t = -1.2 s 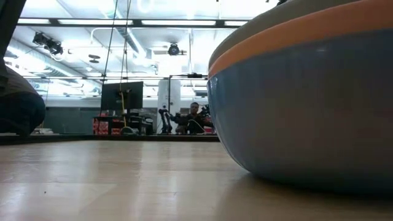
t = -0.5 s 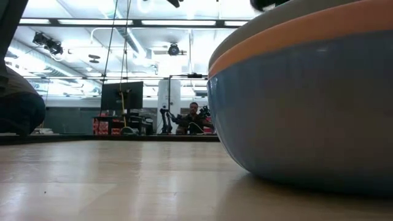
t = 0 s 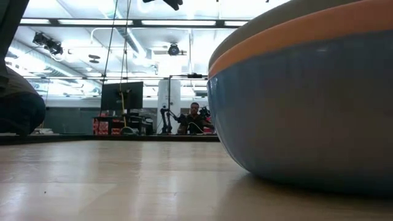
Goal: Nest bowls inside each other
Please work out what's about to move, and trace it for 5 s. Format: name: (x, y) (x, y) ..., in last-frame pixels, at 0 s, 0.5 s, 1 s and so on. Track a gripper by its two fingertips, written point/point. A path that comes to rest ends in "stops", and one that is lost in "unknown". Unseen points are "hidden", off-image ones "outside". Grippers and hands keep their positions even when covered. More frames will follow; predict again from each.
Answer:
robot's left gripper: (177, 9)/(180, 4) (177, 8)/(180, 4) (177, 8)/(180, 4) (172, 8)/(175, 3) outside outside outside outside outside outside outside
robot's right gripper: outside outside outside (252, 20)/(259, 33) outside outside outside outside outside outside outside

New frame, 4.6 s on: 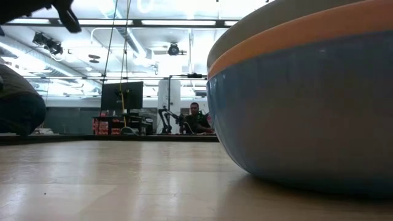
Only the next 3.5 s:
robot's left gripper: outside (93, 2)/outside (101, 26)/(95, 17) (102, 59)/(96, 54) (102, 60)/(96, 54) (102, 55)/(97, 49) stops
robot's right gripper: outside outside outside (338, 41)/(328, 48) (323, 70)/(316, 74) (321, 80)/(314, 83) stops

